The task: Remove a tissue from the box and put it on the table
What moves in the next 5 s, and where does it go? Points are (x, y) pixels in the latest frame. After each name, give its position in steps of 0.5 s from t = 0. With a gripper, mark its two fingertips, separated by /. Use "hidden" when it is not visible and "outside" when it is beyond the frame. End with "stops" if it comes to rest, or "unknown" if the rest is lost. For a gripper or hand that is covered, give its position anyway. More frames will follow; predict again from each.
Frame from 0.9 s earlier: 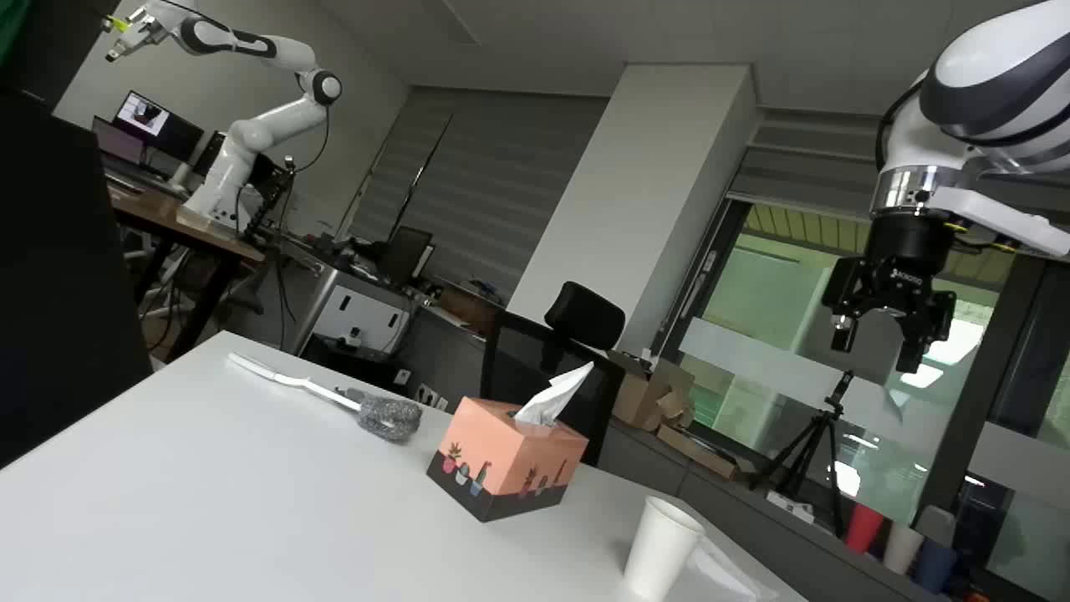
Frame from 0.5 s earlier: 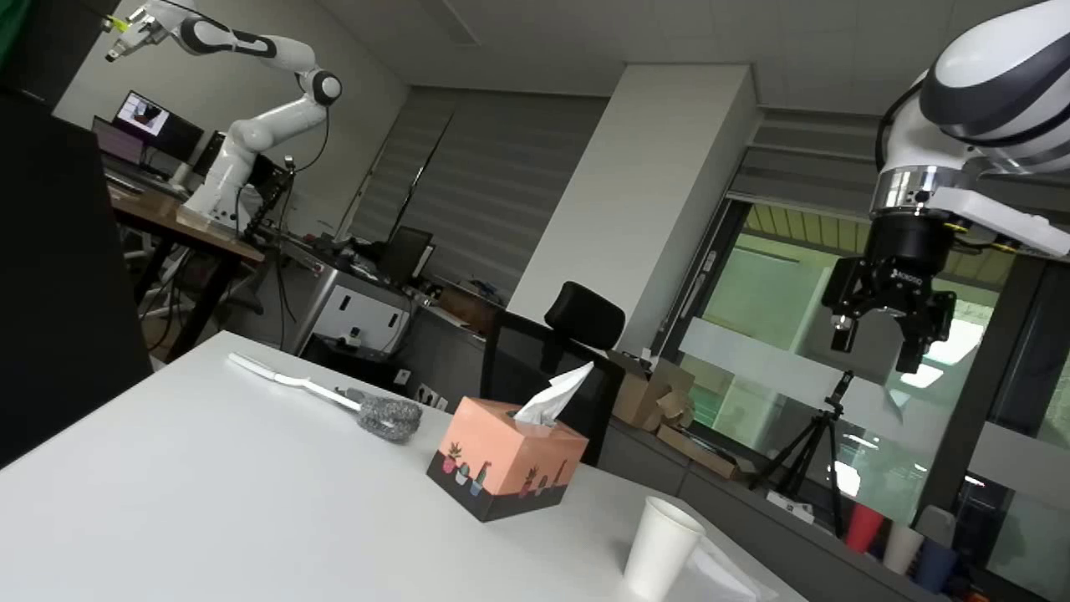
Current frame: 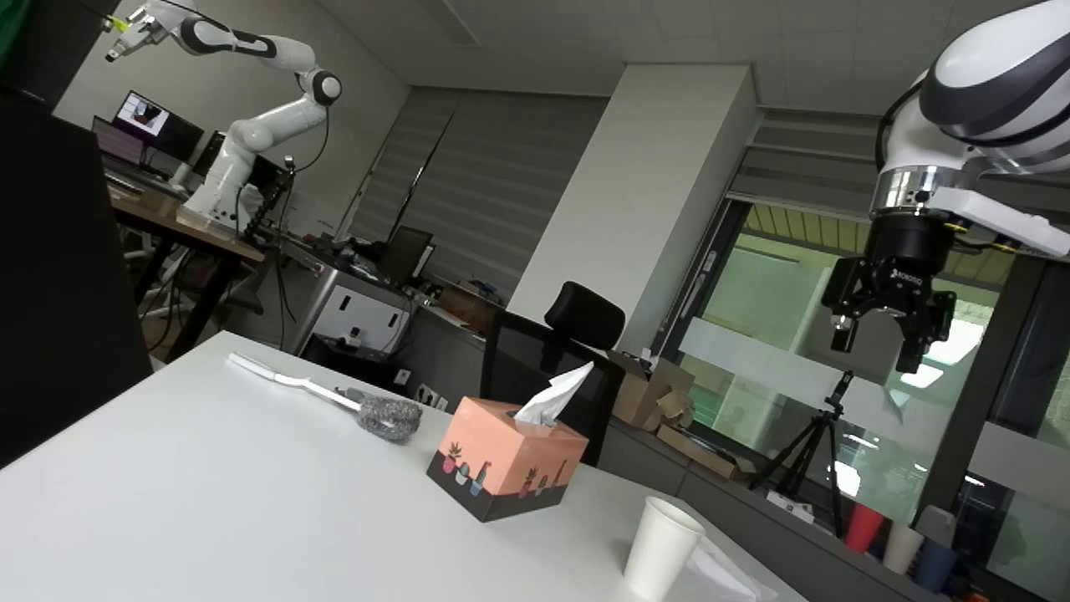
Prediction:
gripper: (902, 371)/(843, 352) (902, 371)/(842, 352) (835, 357)/(779, 336) (748, 348)/(699, 325) (668, 338)/(622, 314) (663, 340)/(617, 317) (663, 341)/(617, 318) (636, 349)/(592, 323) (608, 369)/(563, 343) (592, 380)/(563, 364) (578, 381)/(573, 378)

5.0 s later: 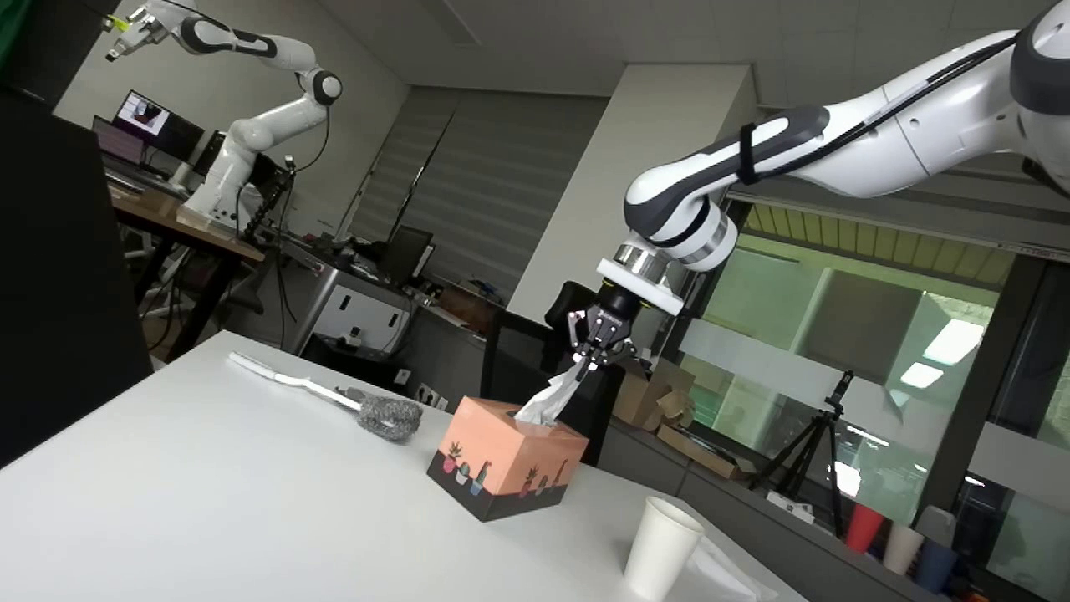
white tissue: (553, 396) (555, 391) (582, 359) (633, 333) (703, 385) (773, 438) (743, 460) (706, 480) (672, 498) (685, 502) (695, 535)
gripper: (578, 381)/(573, 378) (579, 368)/(579, 368) (611, 320)/(611, 320) (667, 297)/(666, 297) (722, 339)/(722, 339) (784, 390)/(783, 390) (789, 430)/(788, 430) (729, 450)/(729, 450) (702, 458)/(695, 463) (695, 431)/(670, 443) (658, 385)/(622, 387)

